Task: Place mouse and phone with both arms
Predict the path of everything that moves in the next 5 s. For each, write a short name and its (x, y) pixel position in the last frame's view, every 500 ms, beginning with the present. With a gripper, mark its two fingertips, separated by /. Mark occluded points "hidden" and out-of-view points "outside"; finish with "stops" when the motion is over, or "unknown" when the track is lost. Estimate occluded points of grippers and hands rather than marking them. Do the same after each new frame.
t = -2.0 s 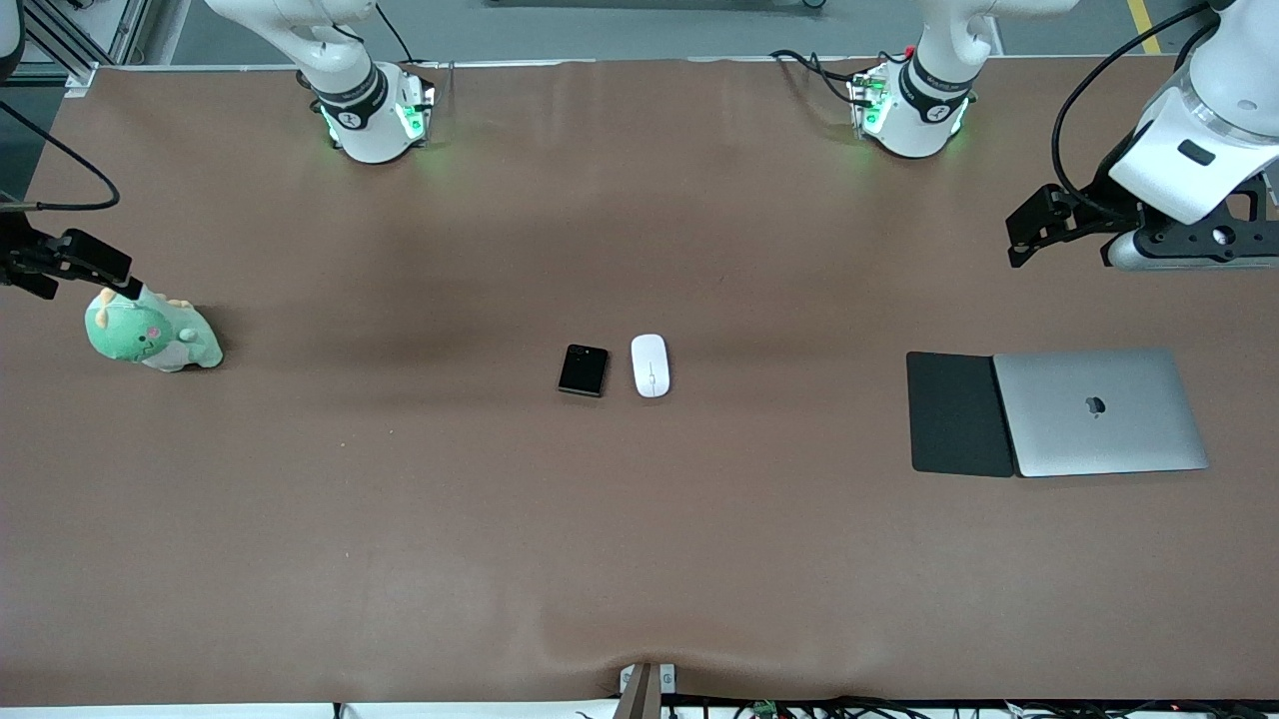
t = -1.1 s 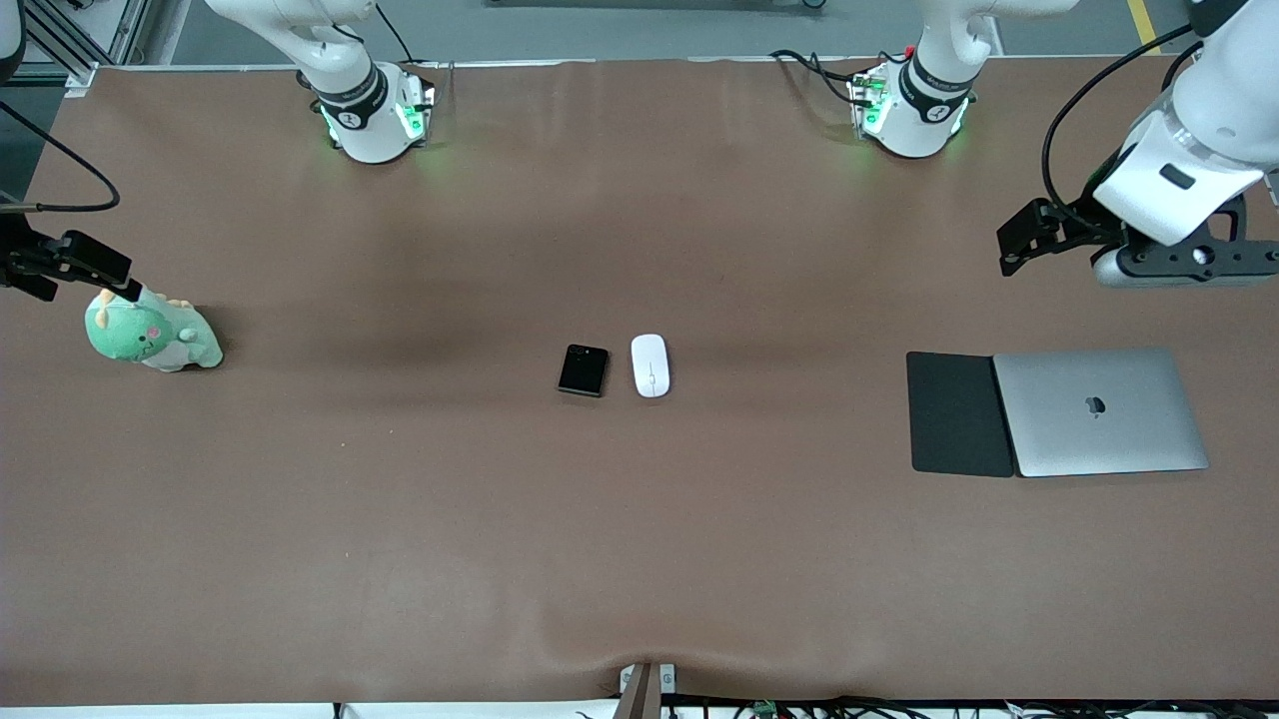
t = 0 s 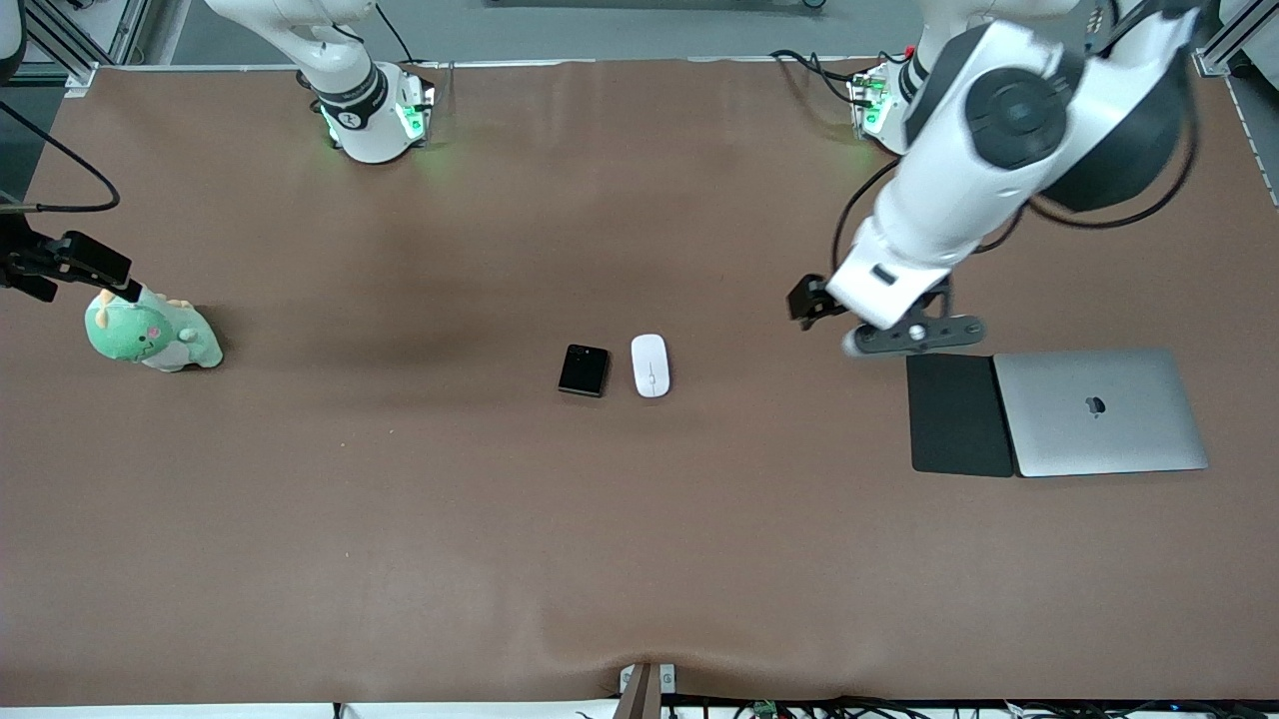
white computer mouse: (649, 365) (649, 365) (649, 365) (649, 365) (649, 365) (649, 365) (652, 367) (667, 372) (718, 379) (799, 387) (882, 394)
robot's left gripper: (805, 324)/(877, 317) (713, 359)/(775, 342) (660, 382)/(713, 362) (630, 379)/(679, 360) (617, 368)/(666, 356) (623, 361)/(672, 351) (631, 365)/(670, 358) (641, 374)/(674, 368) (691, 371)/(727, 368) (787, 382)/(824, 383) (864, 389)/(901, 393)
robot's right gripper: (56, 294)/(134, 294) (57, 294)/(135, 294) (59, 294)/(136, 294) (59, 294)/(137, 295) (60, 295)/(138, 295) (60, 295)/(138, 295) (61, 295)/(139, 295) (69, 299)/(147, 297) (211, 331)/(285, 329) (445, 383)/(504, 391) (540, 382)/(590, 392)

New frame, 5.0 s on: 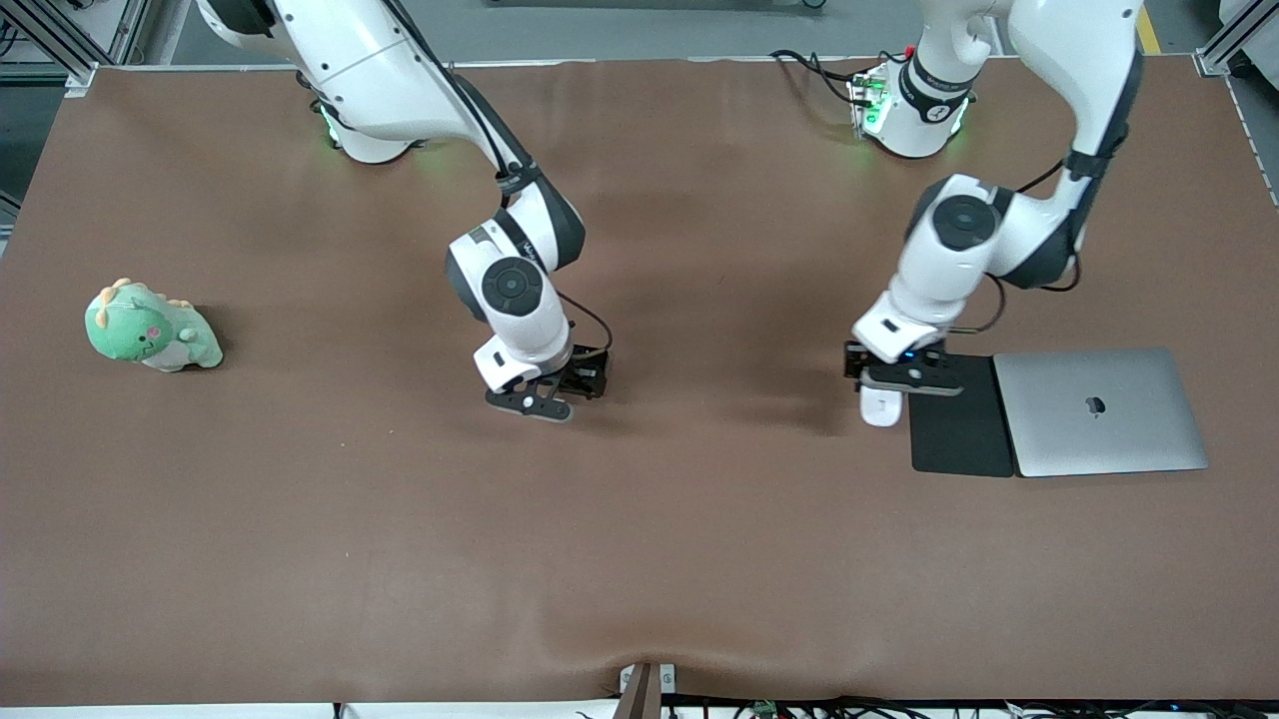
white computer mouse: (879, 393) (932, 396) (965, 402) (965, 408) stops
small black phone: (583, 369) (583, 369) (583, 369) (583, 369) (571, 370) (414, 379) (285, 381) (237, 362) (258, 356) (274, 361) (277, 362)
robot's left gripper: (858, 388)/(895, 392) (912, 389)/(947, 393) (948, 396)/(982, 399) (950, 410)/(983, 412) (939, 416)/(990, 416) (945, 421)/(999, 427) (1031, 369)/(1098, 380) (1038, 274)/(1120, 283) (1006, 249)/(1087, 254) stops
robot's right gripper: (537, 383)/(588, 393) (549, 378)/(598, 388) (554, 375)/(603, 384) (560, 368)/(608, 376) (553, 376)/(593, 384) (420, 390)/(466, 403) (241, 376)/(291, 385) (203, 355)/(248, 363) (241, 354)/(282, 360) (252, 359)/(291, 365) (258, 364)/(296, 368)

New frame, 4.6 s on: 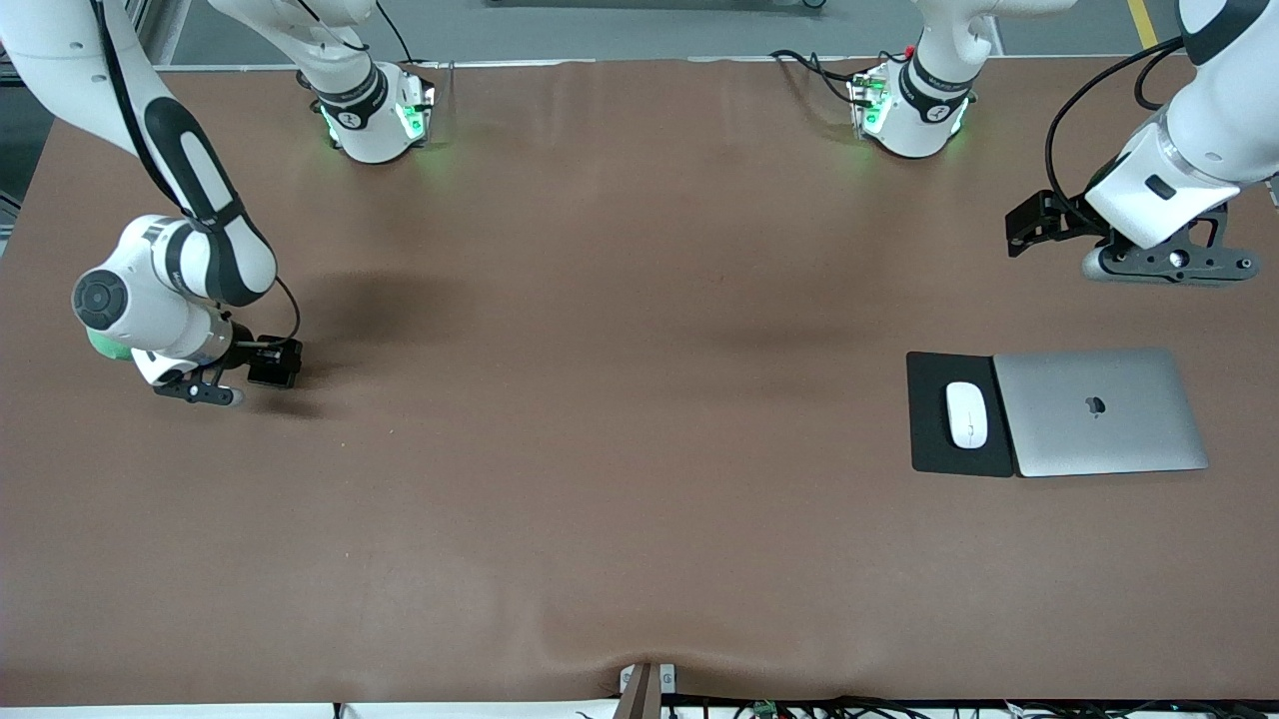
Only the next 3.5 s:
robot's right gripper: (254, 360)/(293, 365) (258, 364)/(296, 368) (206, 362)/(260, 364) (141, 370)/(208, 372) (44, 306)/(124, 305) (43, 299)/(124, 298) (50, 296)/(130, 295) (43, 286)/(125, 284)

